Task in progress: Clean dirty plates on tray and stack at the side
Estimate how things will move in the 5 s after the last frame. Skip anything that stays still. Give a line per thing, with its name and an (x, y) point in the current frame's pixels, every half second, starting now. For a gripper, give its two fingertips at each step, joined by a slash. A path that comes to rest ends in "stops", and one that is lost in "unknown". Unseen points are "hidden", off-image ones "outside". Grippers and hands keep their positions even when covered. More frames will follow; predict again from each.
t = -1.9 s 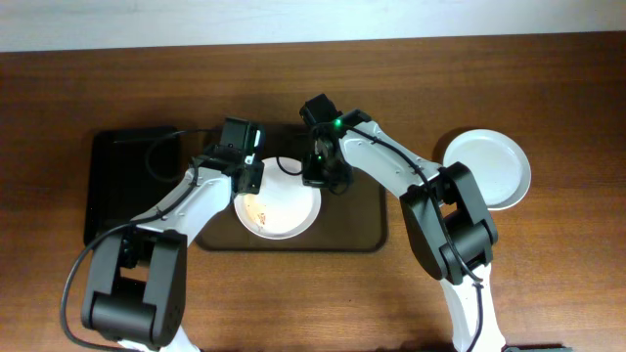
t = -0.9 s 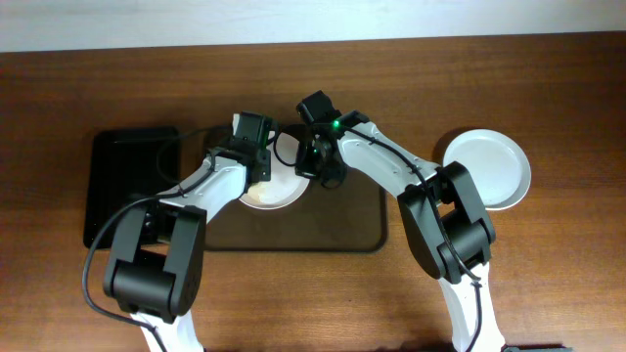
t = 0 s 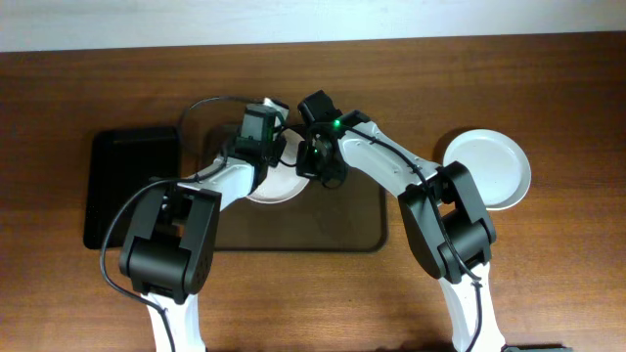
pinkish white plate: (273, 165) (270, 175) (269, 175) (265, 172) (265, 174) (264, 173) (263, 175) (264, 183) (265, 182) (267, 182) (319, 159)
green sponge: hidden (243, 189) (269, 159) (253, 168) (254, 174) (240, 167) (249, 160) (235, 187) (222, 151) (220, 137) (219, 136)
robot's left gripper: (264, 131)/(264, 131) (250, 181)/(250, 181) (272, 149)/(272, 149) (237, 172)/(237, 172) (263, 146)/(263, 146) (238, 174)/(238, 174) (257, 146)/(257, 146) (238, 184)/(238, 184) (228, 148)/(228, 148) (224, 130)/(224, 130) (223, 128)/(223, 128)
robot's right gripper: (308, 176)/(309, 176) (309, 177)/(309, 177) (309, 177)/(309, 177) (306, 179)/(306, 179) (306, 179)/(306, 179) (305, 181)/(305, 181) (304, 180)/(305, 180) (305, 181)/(305, 181) (306, 182)/(306, 182) (307, 185)/(308, 185) (357, 153)/(358, 153)

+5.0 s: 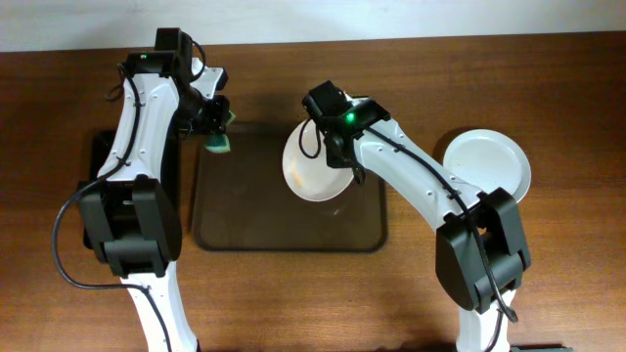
pinkish white plate: (319, 159) (311, 167) (279, 180) (261, 190) (275, 170) (272, 171) (272, 171) (273, 172) (273, 173) (319, 158) (360, 164)
green sponge: (219, 136) (220, 136) (224, 134) (263, 153) (280, 169) (252, 165) (256, 150) (263, 162) (225, 149) (222, 137) (216, 137)
robot's left gripper: (223, 128)/(223, 128) (223, 128)/(223, 128) (223, 128)/(223, 128) (276, 151)/(276, 151) (296, 157)/(296, 157) (245, 164)/(245, 164) (271, 145)/(271, 145) (262, 160)/(262, 160) (216, 156)/(216, 156) (226, 126)/(226, 126) (217, 126)/(217, 126)
robot's right gripper: (357, 153)/(358, 153) (343, 140)/(343, 140) (330, 162)/(330, 162) (302, 177)/(302, 177) (316, 163)/(316, 164) (312, 166)/(312, 166) (312, 166)/(313, 167) (314, 168)/(314, 168) (312, 170)/(312, 170) (356, 130)/(356, 130) (354, 130)/(355, 130)

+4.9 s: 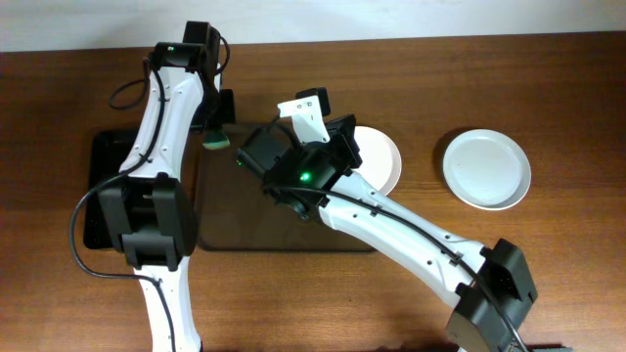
pinkish white plate: (360, 163) (358, 165) (346, 166) (344, 164) (343, 161) (351, 155) (359, 149) (358, 132) (380, 128) (444, 129) (494, 170)
robot's right gripper: (352, 119)/(352, 119) (410, 138)/(437, 144) (375, 160)/(383, 164) (388, 159)/(389, 159) (376, 162)/(390, 164) (371, 162)/(378, 163) (395, 149)/(395, 149) (374, 121)/(374, 121) (367, 142)/(367, 142) (493, 136)/(493, 136) (531, 193)/(531, 193)

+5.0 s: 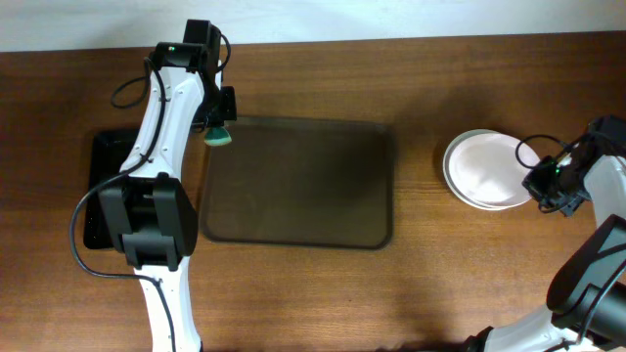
green sponge: (218, 134) (177, 143) (147, 174) (136, 192) stops
robot's left gripper: (217, 122)/(217, 122) (205, 117)/(205, 117) (136, 172)/(139, 171) (125, 143)/(160, 133) (155, 116)/(191, 114) (155, 116)/(191, 114) (150, 116)/(197, 113) stops
robot's right gripper: (531, 193)/(531, 193) (512, 159)/(528, 170) (419, 130)/(445, 137) (394, 148)/(420, 154) (388, 163)/(388, 163) (382, 151)/(388, 150) (427, 75)/(483, 73) (513, 112)/(589, 121) (461, 192)/(518, 189) (440, 212)/(489, 210) (440, 212)/(489, 210)

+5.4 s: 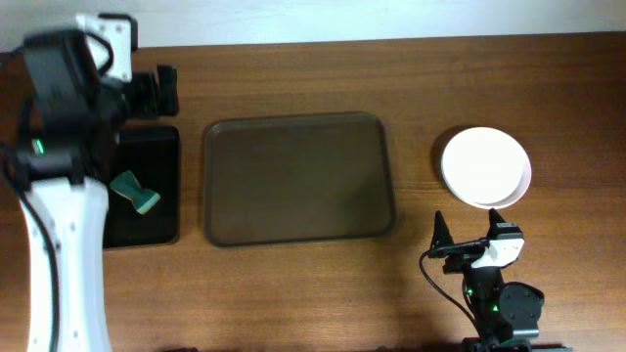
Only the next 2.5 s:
robot's left gripper: (112, 73)/(172, 75) (144, 206)/(199, 206) (153, 224)/(206, 223) stops

